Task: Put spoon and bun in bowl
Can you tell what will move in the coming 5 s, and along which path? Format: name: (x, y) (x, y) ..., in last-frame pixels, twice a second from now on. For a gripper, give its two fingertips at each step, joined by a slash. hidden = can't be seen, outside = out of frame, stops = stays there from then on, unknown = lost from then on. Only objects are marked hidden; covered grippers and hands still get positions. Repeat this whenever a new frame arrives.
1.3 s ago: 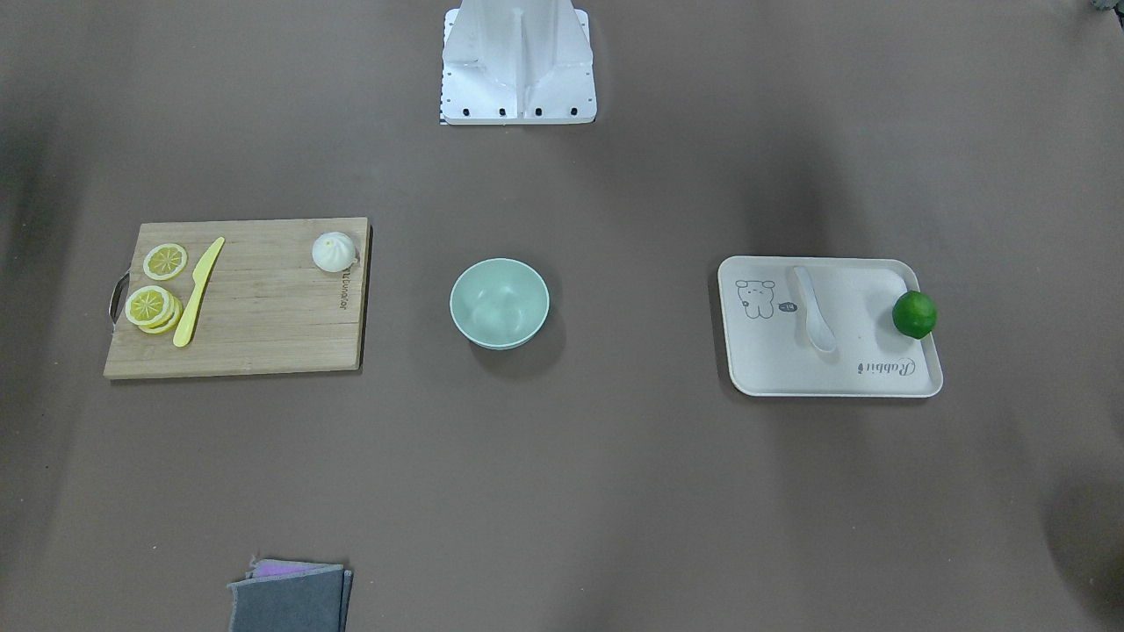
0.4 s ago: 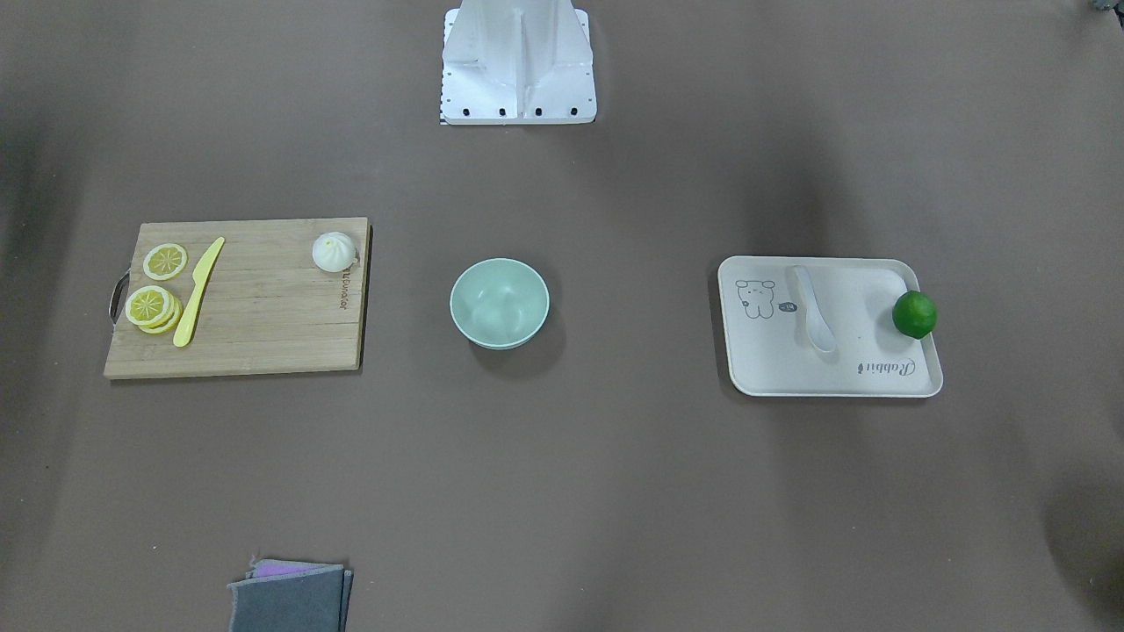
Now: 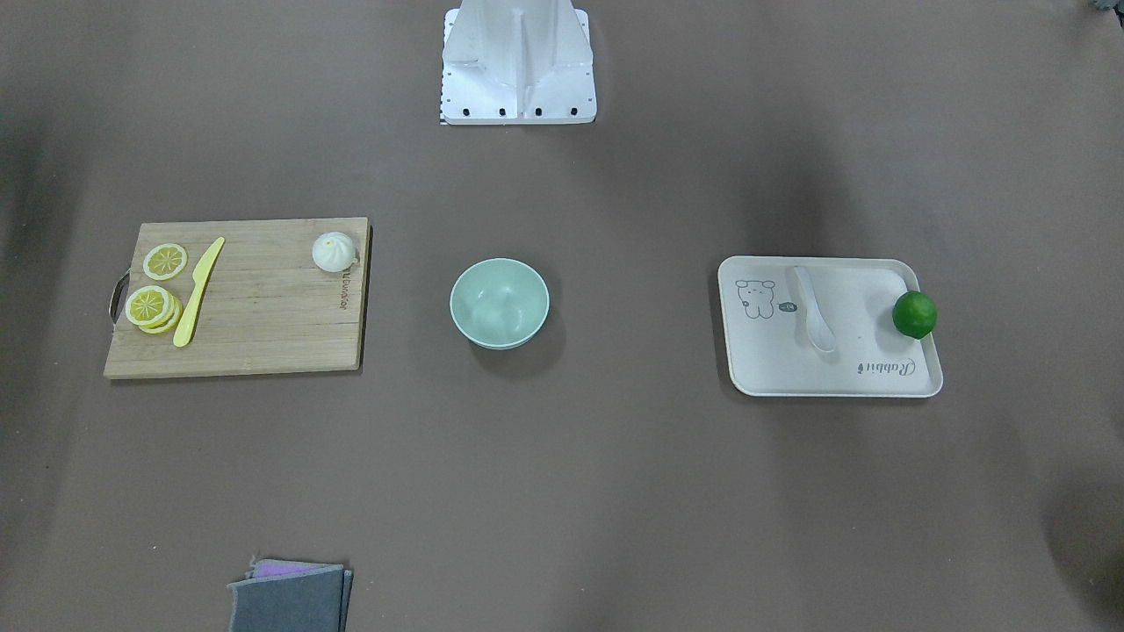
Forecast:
robot's left gripper: outside outside outside outside outside outside outside/(1115, 247) (1097, 307)/(1022, 291) (990, 322)/(926, 322) (862, 314)/(803, 316) (838, 303)/(785, 303)

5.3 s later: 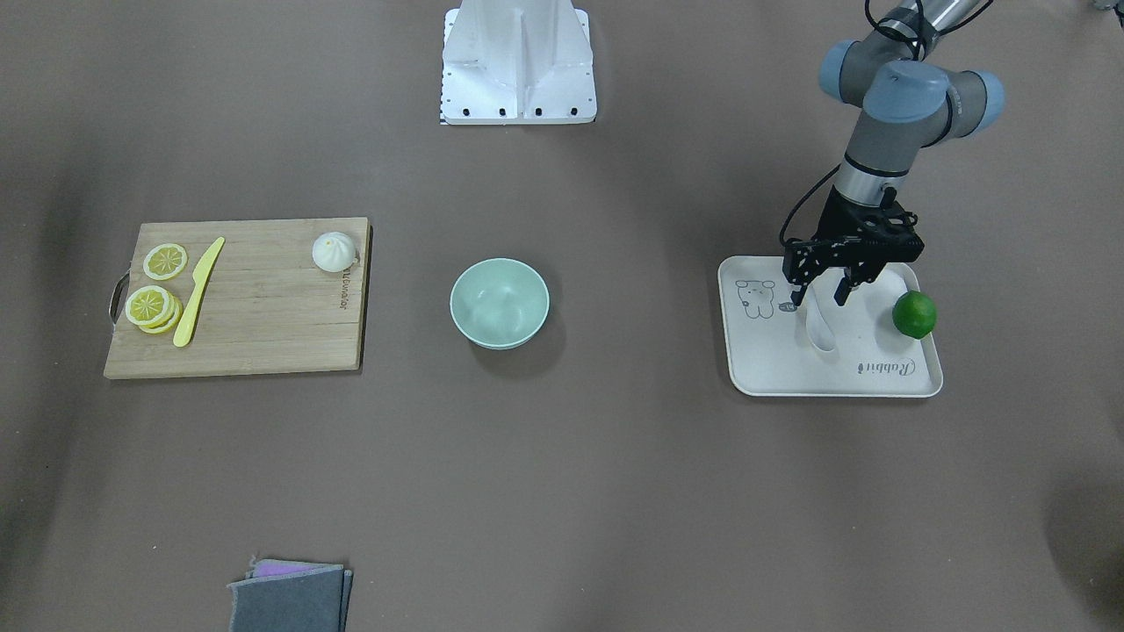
white ceramic spoon: (815, 316) (813, 314) (810, 313) (780, 327) (737, 347) (693, 360) (645, 362) (617, 350) (590, 338) (522, 280) (508, 273)
robot's left gripper: (836, 304)/(796, 303) (829, 303)/(792, 302) (811, 301)/(801, 301) (810, 300)/(799, 299) (748, 322)/(736, 322) (676, 336)/(664, 336) (638, 335)/(625, 335) (625, 332)/(613, 332) (594, 317)/(581, 316) (527, 265)/(515, 264) (515, 262)/(504, 261)
robot's right gripper: outside outside outside (9, 281)/outside (236, 260)/(164, 272) (350, 239)/(287, 247) (364, 240)/(303, 246) (353, 254)/(302, 258) (337, 263)/(321, 264) (330, 271)/(319, 271) (333, 273)/(326, 273)

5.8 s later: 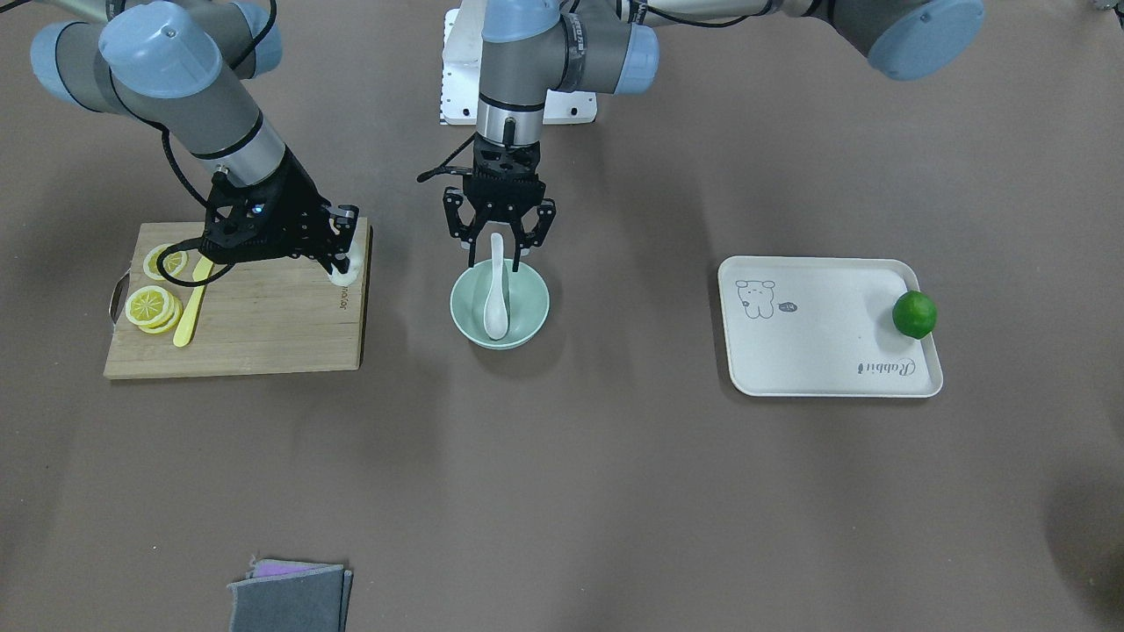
white steamed bun: (344, 267) (397, 278) (449, 290) (495, 301) (497, 310) (498, 320) stops
robot's left gripper: (509, 270)/(477, 266) (587, 271)/(521, 256) (807, 312)/(733, 297) (933, 316)/(852, 300) (943, 316)/(861, 299) (1036, 311)/(950, 299) outside/(1113, 262) outside outside stops
robot's right gripper: (343, 271)/(335, 272) (396, 266)/(388, 267) (474, 295)/(467, 296) (498, 305)/(490, 306) (532, 295)/(480, 303) (386, 320)/(309, 338) (174, 374)/(82, 391) outside outside outside outside

